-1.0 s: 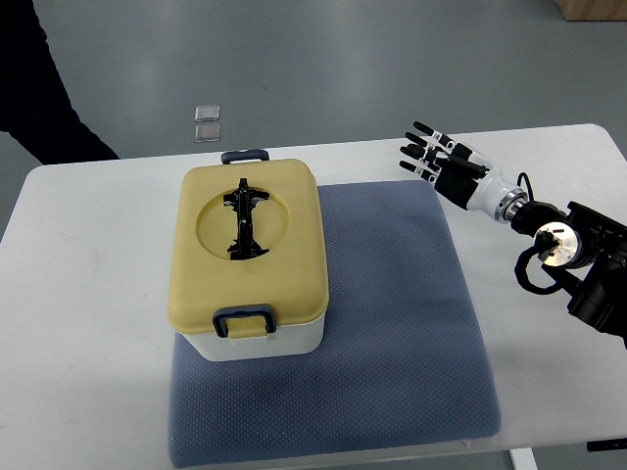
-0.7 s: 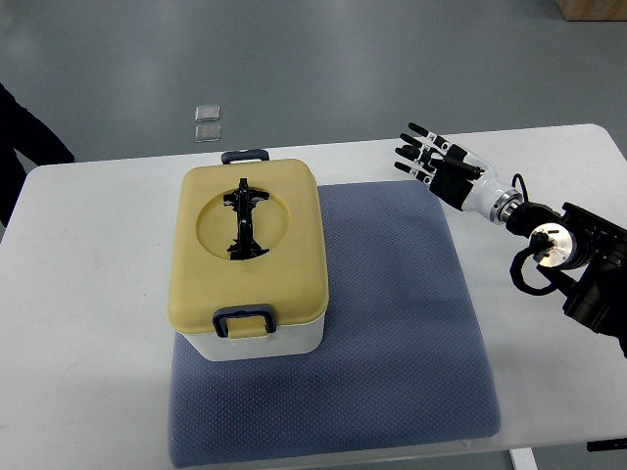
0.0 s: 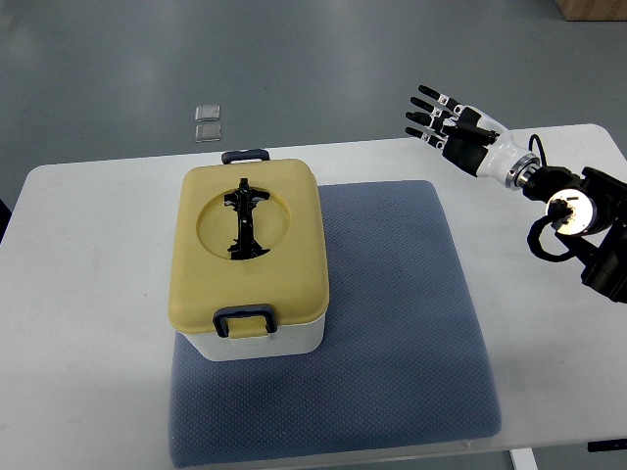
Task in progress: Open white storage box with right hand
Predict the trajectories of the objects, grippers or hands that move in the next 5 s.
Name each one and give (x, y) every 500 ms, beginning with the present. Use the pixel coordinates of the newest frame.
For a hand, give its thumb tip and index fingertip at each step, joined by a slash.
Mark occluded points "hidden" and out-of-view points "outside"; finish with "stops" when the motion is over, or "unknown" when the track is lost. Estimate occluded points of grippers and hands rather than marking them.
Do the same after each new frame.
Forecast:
yellow box lid with black handle: (249, 243) (249, 243) (249, 243) (249, 243) (249, 243) (249, 243) (251, 240) (277, 203) (369, 156) (431, 191) (420, 233)
white and black robot hand: (442, 127)/(407, 130) (386, 93)/(388, 68) (339, 144)/(265, 63) (312, 185)/(213, 143) (293, 214)/(192, 198) (281, 226)/(198, 218) (267, 214)/(228, 221) (288, 154)/(261, 167) (383, 107)/(355, 112) (441, 152)/(413, 153) (434, 192)/(400, 180)

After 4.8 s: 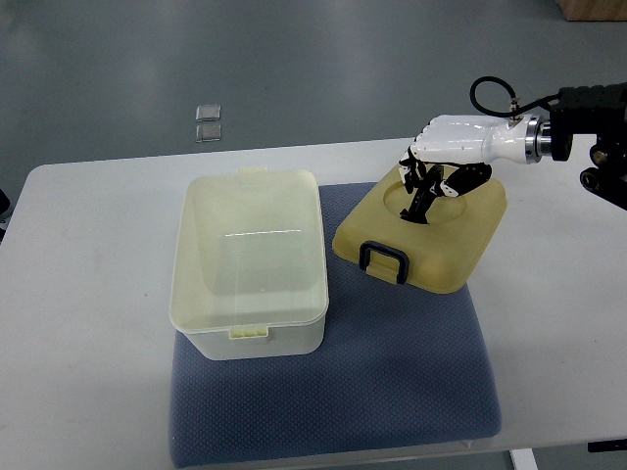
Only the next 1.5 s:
yellow box lid with black handle: (422, 226) (415, 243) (409, 260) (409, 260)
white and black robot hand: (438, 190)/(410, 191) (429, 194)/(383, 164) (420, 199)/(356, 136) (427, 138)/(385, 132)

